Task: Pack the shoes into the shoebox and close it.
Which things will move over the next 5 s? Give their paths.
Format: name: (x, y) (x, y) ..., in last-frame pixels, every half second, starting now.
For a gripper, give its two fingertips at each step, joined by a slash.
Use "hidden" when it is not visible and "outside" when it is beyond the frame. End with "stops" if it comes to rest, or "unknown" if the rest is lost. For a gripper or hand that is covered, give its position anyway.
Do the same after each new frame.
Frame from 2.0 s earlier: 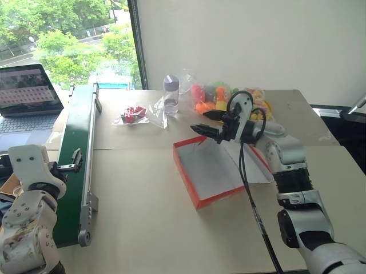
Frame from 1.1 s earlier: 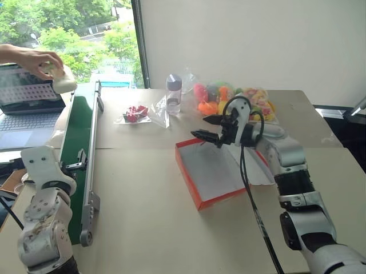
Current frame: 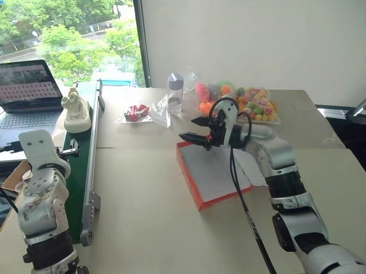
cream clog shoe: (77, 113) (72, 136) (69, 160) (84, 139) (146, 91) (174, 82) (184, 88) (188, 91) (193, 95) (212, 150) (225, 161)
left gripper: (45, 142)/(74, 140) (50, 138)/(77, 137) (65, 143)/(75, 143) (76, 124)/(81, 123) (141, 74)/(146, 73) (171, 64)/(175, 63) (182, 71)/(186, 70) (188, 74)/(192, 73) (166, 83)/(188, 84) (153, 101)/(172, 107) (154, 103)/(173, 110)
right gripper: (179, 135)/(191, 120) (177, 136)/(189, 121) (177, 137)/(189, 122) (181, 128)/(192, 116) (195, 71)/(200, 76) (192, 68)/(196, 76) (192, 68)/(195, 76) (194, 69)/(196, 73) (200, 74)/(202, 77) (208, 132)/(210, 132) (217, 146)/(219, 145)

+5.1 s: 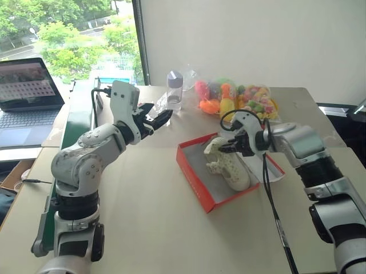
cream clog shoe: (228, 164) (225, 163) (223, 164) (221, 164) stops
cream clog shoe: hidden (6, 84) (41, 80) (61, 91) (81, 102) (77, 118) (74, 138) (74, 144) (79, 144) (98, 133) (142, 107)
left gripper: (154, 104)/(173, 110) (152, 100)/(172, 106) (124, 111)/(147, 114) (90, 124)/(116, 124) (55, 136)/(85, 134) (57, 148)/(83, 146) (65, 147)/(90, 146) (68, 147)/(82, 145) (75, 144)/(79, 143) (90, 134)/(95, 133) (132, 110)/(136, 108)
right gripper: (218, 149)/(221, 147) (212, 149)/(214, 145) (195, 148)/(198, 133) (177, 147)/(181, 129) (158, 145)/(165, 126) (162, 150)/(169, 130) (166, 148)/(174, 130) (167, 148)/(176, 129) (167, 146)/(176, 127) (171, 131)/(179, 116) (182, 93)/(187, 91)

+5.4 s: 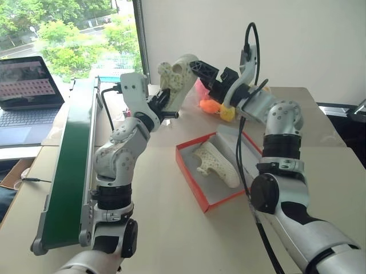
cream clog shoe: (218, 165) (218, 165) (218, 165) (218, 165) (219, 165) (220, 165) (221, 164) (224, 165) (227, 166) stops
cream clog shoe: (177, 86) (189, 80) (186, 84) (205, 104) (207, 129) (208, 153) (208, 172) (211, 175) (214, 178) stops
red shoebox with hinged lid: (220, 170) (220, 170) (220, 170) (220, 170) (220, 170) (220, 170) (220, 170) (223, 170) (227, 170) stops
left gripper: (165, 90)/(170, 88) (176, 84)/(180, 83) (164, 95)/(181, 94) (146, 115)/(159, 118) (144, 116)/(157, 119) (142, 117)/(155, 120) (141, 118)/(154, 121) (140, 118)/(154, 122) (142, 119)/(155, 123) (143, 119)/(156, 123) (150, 124)/(163, 129)
right gripper: (190, 63)/(193, 70) (192, 68)/(196, 75) (193, 75)/(195, 79) (210, 94)/(212, 96) (208, 118)/(210, 119) (206, 142)/(208, 142) (205, 163)/(207, 162) (214, 172)/(216, 171) (221, 182)/(223, 179) (223, 184)/(225, 182) (221, 177)/(223, 173)

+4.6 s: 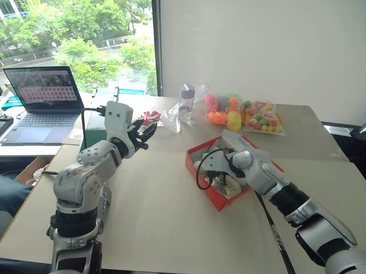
cream clog shoe: (230, 168) (228, 167) (232, 160) (231, 162) (231, 162) (228, 160) (227, 159) (226, 159) (225, 159) hidden hidden
cream clog shoe: (217, 180) (216, 177) (217, 170) (219, 172) (220, 172) (217, 170) (216, 169) (215, 169) (214, 168) hidden hidden
red shoebox with hinged lid: (230, 171) (228, 170) (231, 166) (232, 167) (232, 166) (230, 164) (229, 163) (227, 161) (224, 161) (225, 164) (225, 164)
left gripper: (144, 119)/(157, 123) (152, 125)/(164, 130) (157, 129)/(170, 135) (173, 138)/(183, 147) (193, 143)/(200, 155) (190, 143)/(196, 157) (182, 139)/(187, 153) (177, 137)/(184, 151) (175, 137)/(181, 150) (169, 137)/(177, 150) (167, 139)/(175, 153)
right gripper: (223, 185)/(225, 183) (220, 175)/(222, 171) (210, 167)/(216, 151) (228, 153)/(239, 141) (276, 176)/(279, 175) (268, 194)/(270, 195) (265, 177)/(267, 175) (258, 157)/(261, 156) (232, 146)/(234, 146) (206, 158)/(208, 156) (212, 154)/(214, 152)

